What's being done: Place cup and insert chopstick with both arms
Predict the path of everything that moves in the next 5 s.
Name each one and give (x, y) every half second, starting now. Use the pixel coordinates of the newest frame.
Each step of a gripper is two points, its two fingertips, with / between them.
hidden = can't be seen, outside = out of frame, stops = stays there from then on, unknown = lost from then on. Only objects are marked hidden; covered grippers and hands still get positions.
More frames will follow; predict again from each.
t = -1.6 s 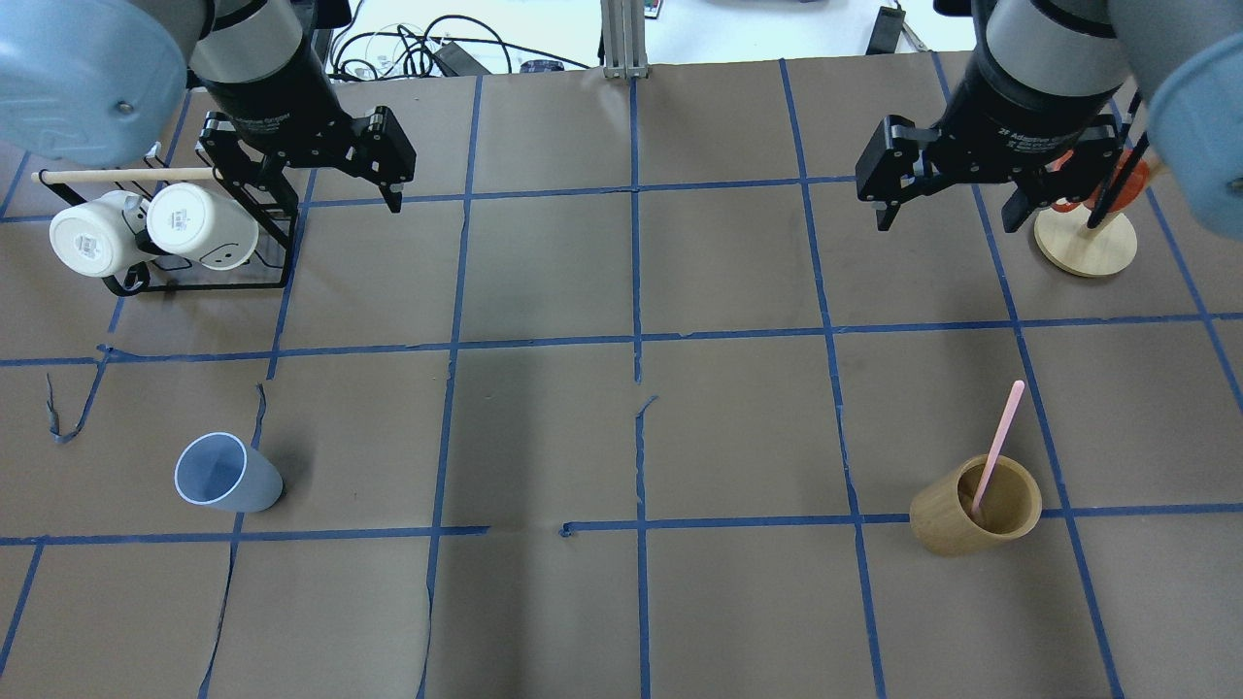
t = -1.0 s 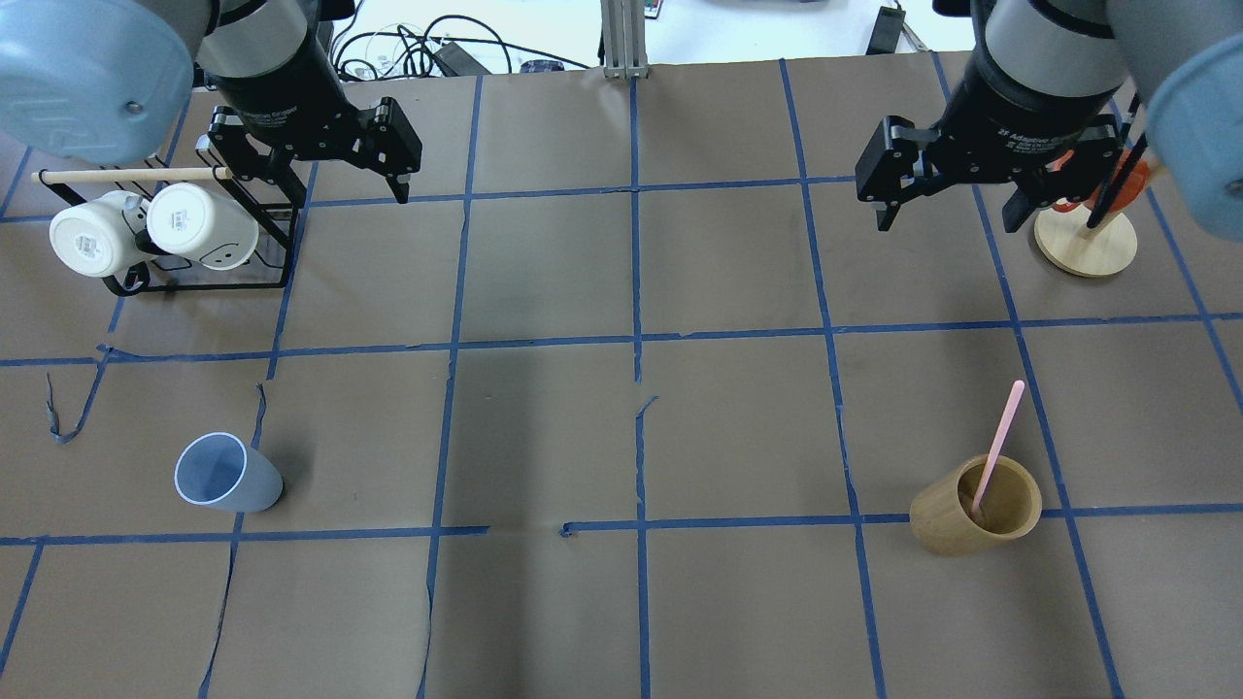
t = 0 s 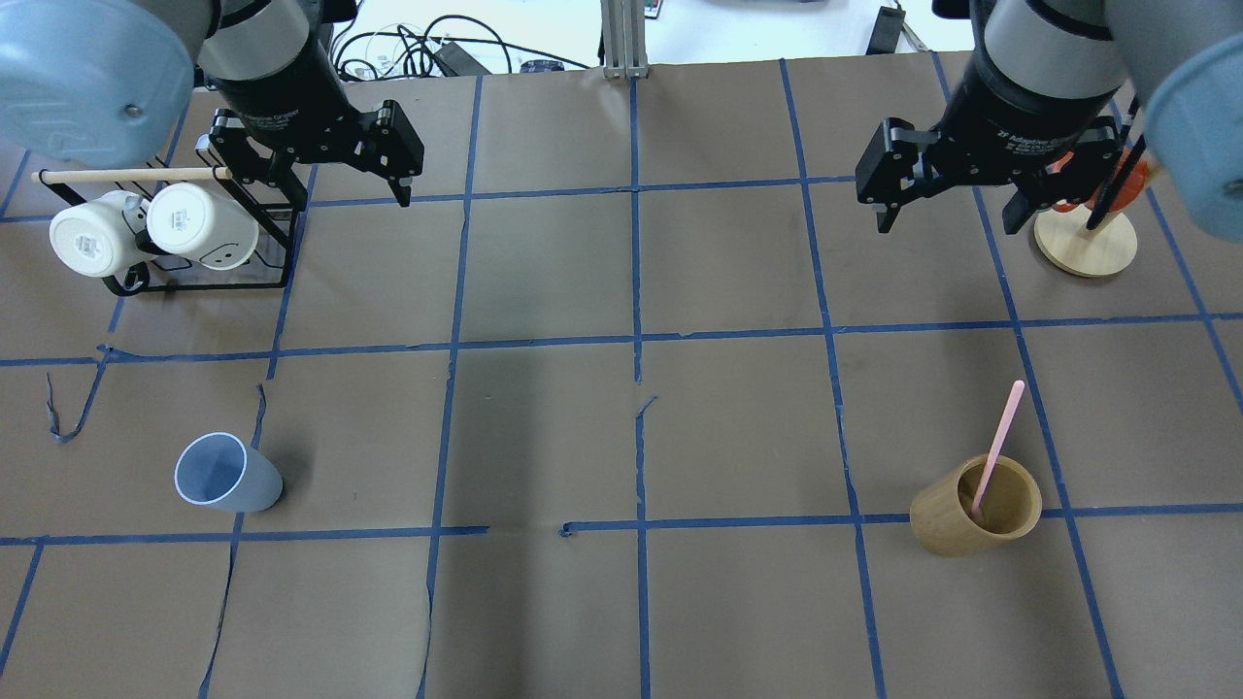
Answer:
robot's left gripper: (307, 206)/(402, 200) (306, 208)/(401, 203) (306, 208)/(401, 202) (306, 208)/(401, 202) (308, 208)/(403, 203) (311, 210)/(406, 204) (305, 267)/(392, 263) (235, 381)/(316, 381) (197, 440)/(280, 440) (214, 465)/(290, 464) (255, 461)/(270, 463)
robot's right gripper: (887, 221)/(1002, 223) (888, 222)/(1003, 224) (888, 222)/(1003, 224) (888, 222)/(1003, 225) (889, 223)/(1004, 225) (890, 224)/(1005, 226) (909, 224)/(1024, 224) (925, 230)/(1040, 224) (962, 242)/(1075, 238) (969, 262)/(1079, 258) (988, 293)/(1095, 290)

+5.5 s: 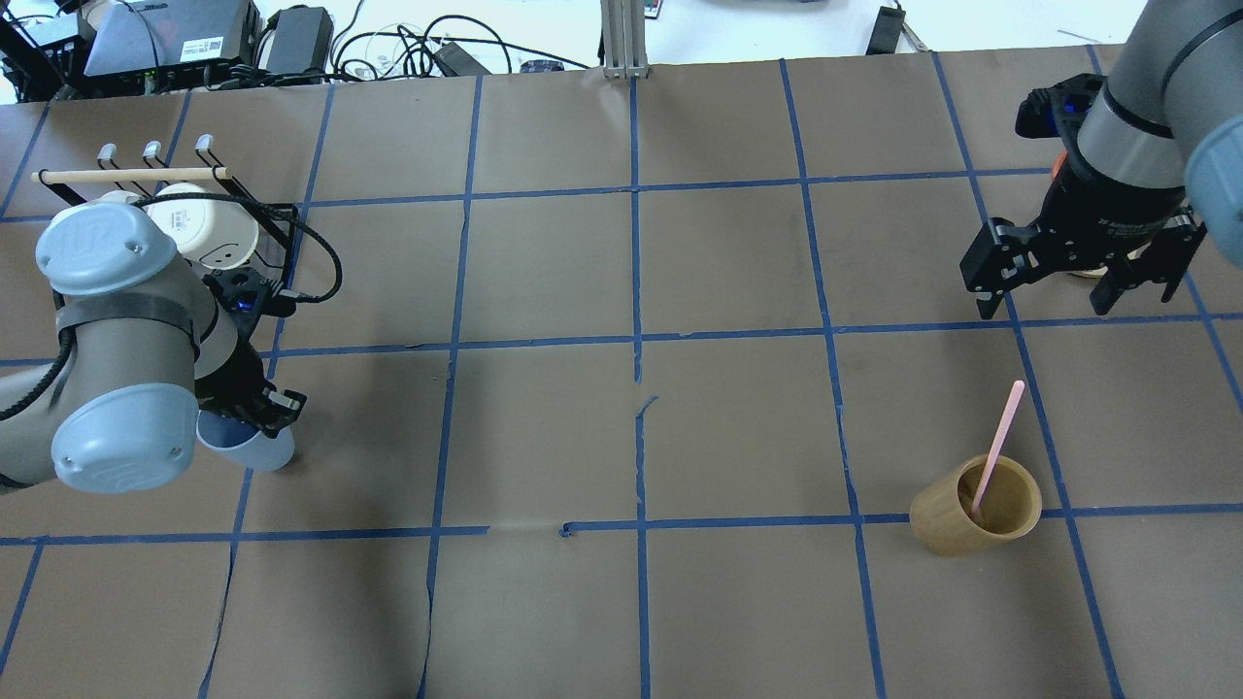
light blue cup: (245, 435) (336, 354) (449, 304) (562, 253) (609, 233) (625, 234) stops
robot's left gripper: (271, 429)/(275, 430) (386, 331)/(390, 332) (516, 263)/(520, 263) (605, 223)/(609, 222) (631, 216)/(635, 215) (641, 223)/(655, 220) (613, 185)/(662, 173) (464, 151)/(548, 140) (343, 179)/(437, 175) (277, 224)/(375, 220) (242, 219)/(341, 211)
robot's right gripper: (989, 308)/(1094, 305) (986, 317)/(1091, 314) (983, 317)/(1087, 314) (976, 312)/(1076, 310) (963, 359)/(1057, 355) (961, 408)/(1054, 405) (971, 413)/(1044, 411) (977, 405)/(1038, 403) (987, 417)/(1038, 415) stops

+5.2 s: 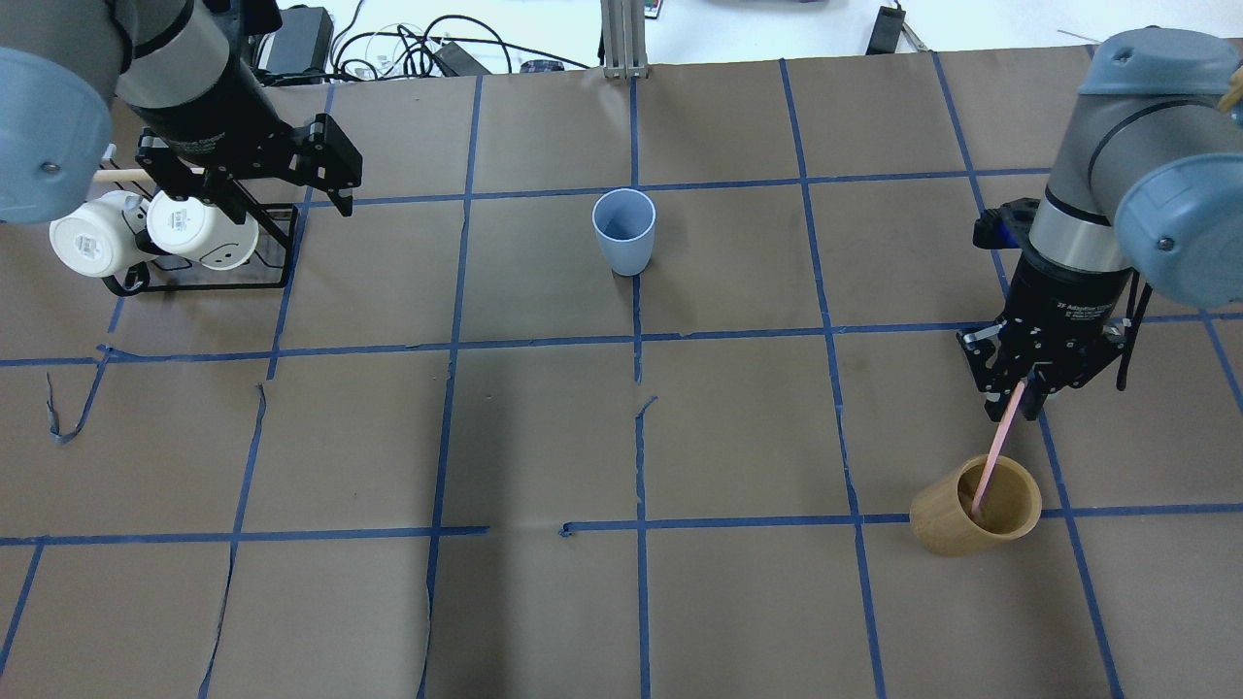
pink chopstick: (994, 452) (994, 453) (993, 455) (993, 458) (996, 460) (1001, 455) (1015, 399) (1015, 326) (860, 203) (759, 149) (702, 146)
robot's left gripper: (246, 217)/(344, 208) (247, 208)/(345, 199) (246, 207)/(344, 197) (245, 207)/(343, 197) (245, 206)/(343, 197) (264, 203)/(360, 191) (264, 199)/(359, 187) (256, 195)/(352, 183) (269, 197)/(364, 186) (277, 202)/(371, 192) (285, 204)/(379, 195)
robot's right gripper: (991, 411)/(1030, 411) (998, 414)/(1022, 414) (999, 416)/(1021, 416) (1002, 417)/(1017, 417) (1006, 415)/(1016, 415) (1018, 399)/(1027, 399) (1063, 349)/(1074, 349) (1040, 243)/(1051, 243) (897, 157)/(907, 156) (780, 105)/(790, 104) (712, 101)/(721, 101)

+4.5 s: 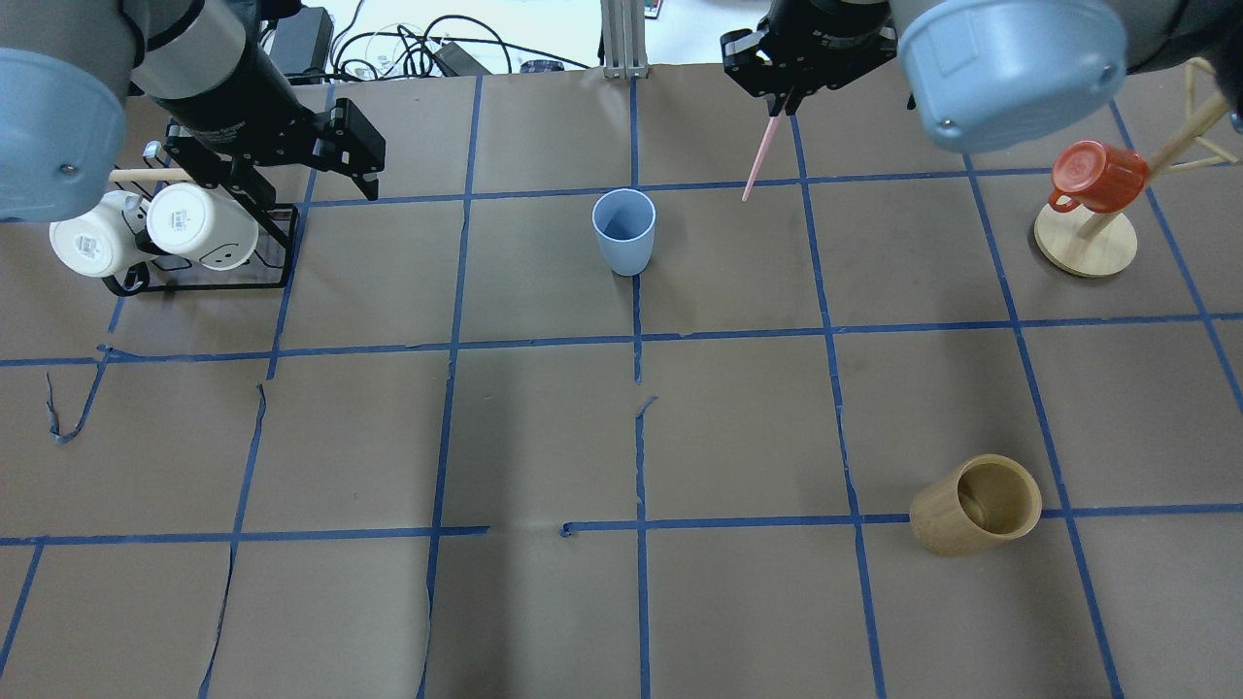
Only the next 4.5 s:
pink chopstick: (763, 150) (706, 147) (650, 144) (638, 164) (632, 181) (644, 209) (647, 228) stops
robot's right gripper: (787, 105)/(796, 104) (716, 101)/(725, 101) (656, 115)/(665, 117) (638, 132)/(646, 134) (638, 147)/(646, 149) (630, 144)/(678, 152) (655, 158)/(745, 162) (744, 195)/(843, 183) (876, 212)/(979, 202) (899, 235)/(1004, 226)

